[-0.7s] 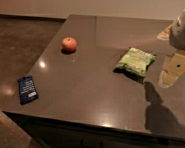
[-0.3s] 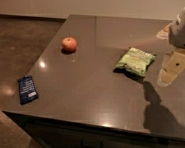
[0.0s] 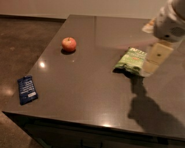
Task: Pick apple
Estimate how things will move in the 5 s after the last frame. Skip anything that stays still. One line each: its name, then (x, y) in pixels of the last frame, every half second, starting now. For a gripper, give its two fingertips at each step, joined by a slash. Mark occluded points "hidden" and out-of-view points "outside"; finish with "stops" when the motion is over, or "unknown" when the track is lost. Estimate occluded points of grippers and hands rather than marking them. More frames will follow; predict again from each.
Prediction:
red apple: (69, 45) (69, 45) (69, 45) (69, 45) (69, 45) (69, 45) (69, 45) (69, 45) (69, 45) (70, 44) (70, 40)
robot gripper: (144, 75)/(143, 30) (118, 66)/(121, 27) (97, 61)/(105, 25) (82, 58)/(94, 26) (73, 56)/(87, 27) (64, 54)/(80, 28) (59, 54)/(77, 31) (58, 53)/(76, 33) (62, 51)/(74, 37) (65, 49)/(73, 39) (67, 46)/(73, 36)

